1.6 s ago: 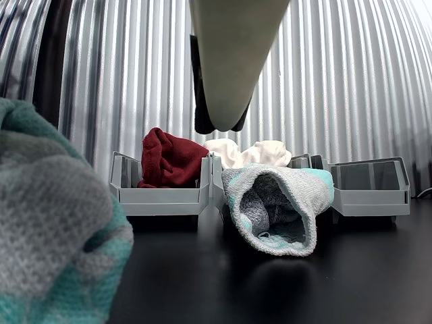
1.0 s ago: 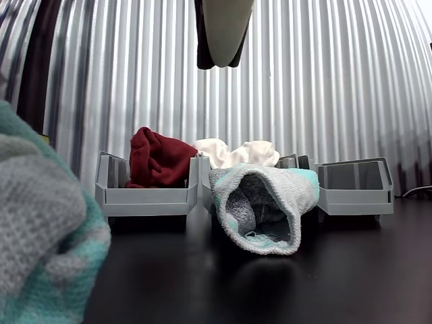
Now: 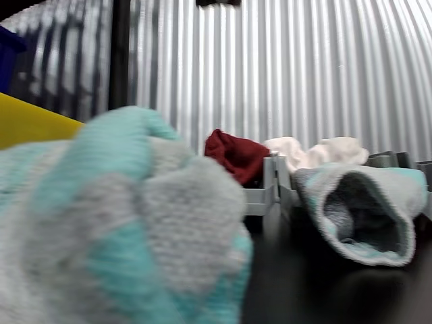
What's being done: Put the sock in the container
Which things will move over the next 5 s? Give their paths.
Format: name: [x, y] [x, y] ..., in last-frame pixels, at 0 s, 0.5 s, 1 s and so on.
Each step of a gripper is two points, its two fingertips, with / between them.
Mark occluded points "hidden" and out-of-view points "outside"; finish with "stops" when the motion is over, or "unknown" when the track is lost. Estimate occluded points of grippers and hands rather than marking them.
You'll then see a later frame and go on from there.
grey and teal rolled sock: [115, 226] [167, 230] [219, 234] [246, 236] [237, 236] [234, 236] [252, 237] [246, 238] [242, 232] [238, 204] [231, 99]
white robot gripper: [221, 3]/[215, 5] [223, 5]/[217, 7] [225, 7]/[218, 9] [226, 28]/[218, 29] [227, 78]/[216, 76] [227, 123]/[215, 119] [228, 158]/[216, 146] [228, 205]/[215, 181] [227, 195]/[217, 180] [226, 168]/[218, 162] [221, 73]/[216, 73]

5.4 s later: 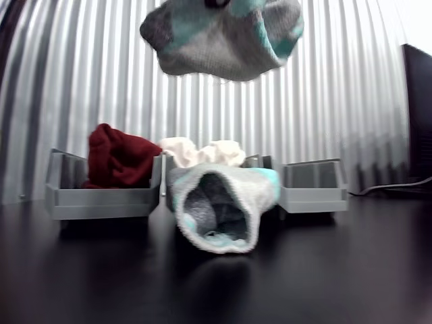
grey and teal rolled sock: [224, 36] [221, 38] [220, 76] [218, 114] [224, 144] [230, 174] [243, 180] [260, 181] [288, 182] [326, 183] [331, 183]
white robot gripper: [218, 6]/[214, 8] [219, 20]/[215, 22] [219, 66]/[215, 67] [218, 105]/[214, 106] [218, 118]/[211, 108] [217, 131]/[208, 110] [217, 103]/[207, 90] [217, 74]/[209, 70] outside outside outside

